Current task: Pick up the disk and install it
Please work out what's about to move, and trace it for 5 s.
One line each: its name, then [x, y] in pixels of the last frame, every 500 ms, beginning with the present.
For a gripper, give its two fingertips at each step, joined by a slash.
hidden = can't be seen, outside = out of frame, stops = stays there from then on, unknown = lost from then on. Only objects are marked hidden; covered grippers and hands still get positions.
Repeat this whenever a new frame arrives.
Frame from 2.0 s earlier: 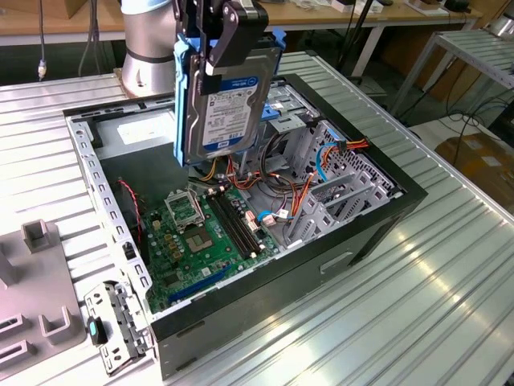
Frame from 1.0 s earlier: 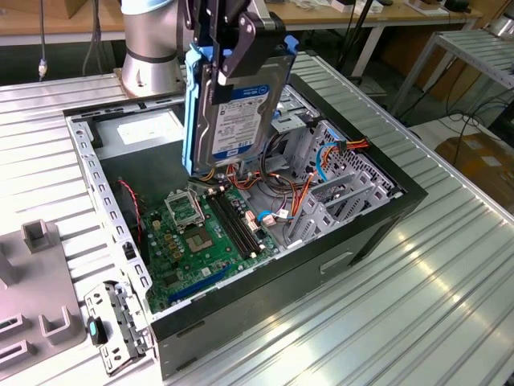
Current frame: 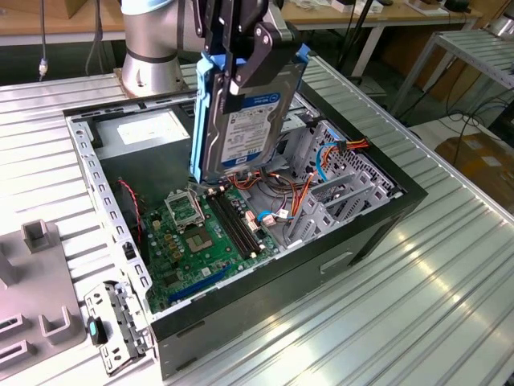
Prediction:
hard disk in blue caddy: [244, 117] [248, 119] [253, 120] [260, 120] [266, 120] [271, 120] [279, 122] [290, 124] [301, 126] [312, 129] [312, 129]
gripper: [224, 95]/[237, 111] [227, 97]/[241, 113] [233, 96]/[246, 113] [240, 96]/[253, 112] [245, 95]/[259, 111] [251, 95]/[264, 111] [256, 100]/[270, 116] [262, 104]/[276, 121] [269, 108]/[284, 124] [287, 108]/[302, 125] [300, 108]/[315, 124]

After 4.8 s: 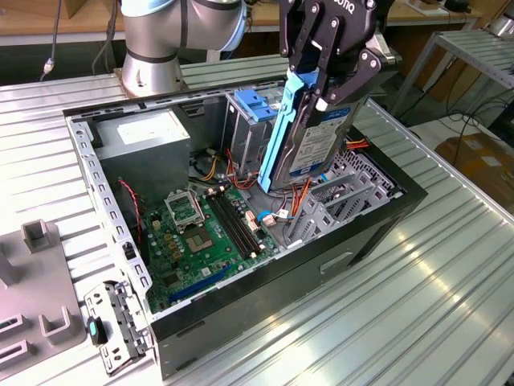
hard disk in blue caddy: [312, 129] [312, 129] [313, 130] [315, 132] [318, 135] [320, 137] [320, 137] [325, 136] [331, 135] [340, 133] [350, 131]
gripper: [299, 108]/[315, 124] [300, 108]/[315, 124] [301, 109]/[316, 124] [303, 111]/[319, 127] [306, 113]/[321, 130] [308, 115]/[324, 132] [308, 115]/[324, 132] [309, 115]/[325, 131] [317, 113]/[333, 129] [327, 111]/[343, 126] [337, 109]/[353, 124]

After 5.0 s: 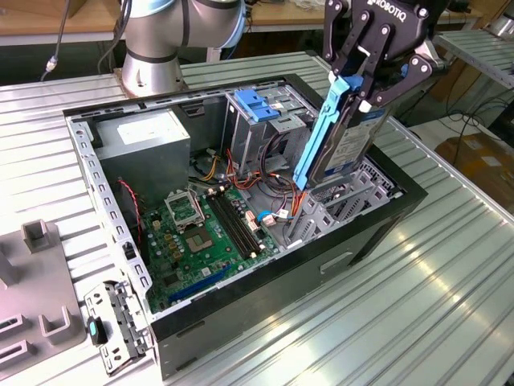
hard disk in blue caddy: [350, 131] [352, 131] [354, 130] [356, 129] [358, 129] [360, 129] [362, 129] stops
gripper: [337, 109]/[353, 124] [340, 108]/[356, 123] [340, 108]/[356, 123] [340, 108]/[356, 123] [344, 107]/[360, 121] [350, 106]/[366, 120] [352, 106]/[368, 120] stops

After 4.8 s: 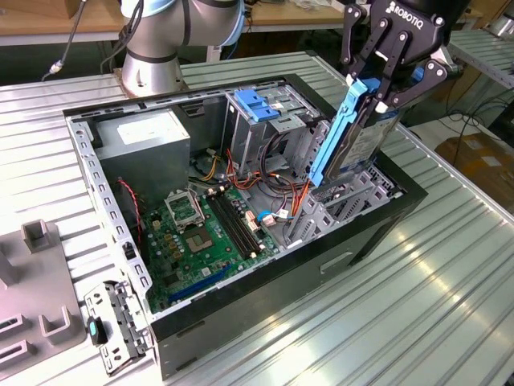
hard disk in blue caddy: [365, 131] [365, 134] [366, 137] [366, 139] [367, 142] [366, 144] [365, 146] [363, 149] stops
gripper: [354, 108]/[369, 122] [353, 111]/[368, 125] [356, 115]/[371, 129] [356, 118]/[370, 132] [357, 120]/[372, 134] [358, 123]/[373, 137] [356, 125]/[371, 139] [355, 129]/[369, 143] stops

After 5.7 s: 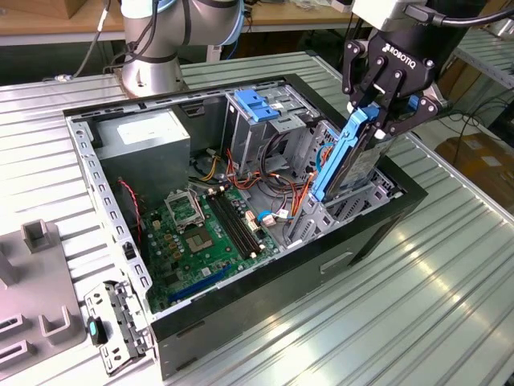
hard disk in blue caddy: [362, 151] [362, 151] [349, 174] [328, 211] stops
gripper: [355, 131]/[369, 145] [355, 131]/[369, 145] [353, 130]/[370, 147] [349, 136]/[367, 154] [347, 142]/[365, 159] [352, 152]/[359, 159] [355, 160]/[356, 160] stops

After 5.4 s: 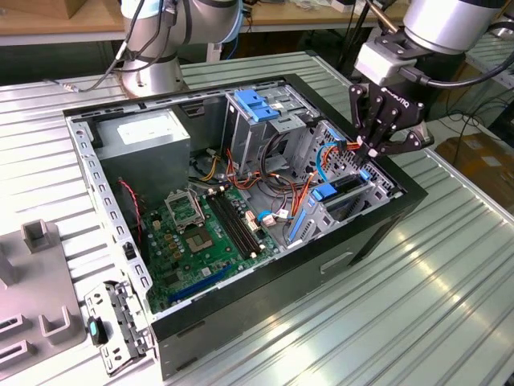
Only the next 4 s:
gripper: [364, 158]/[365, 159] [370, 156]/[371, 157] [373, 155]/[374, 155] [376, 151]/[377, 152] [374, 146]/[375, 147] [374, 142]/[375, 143] stops

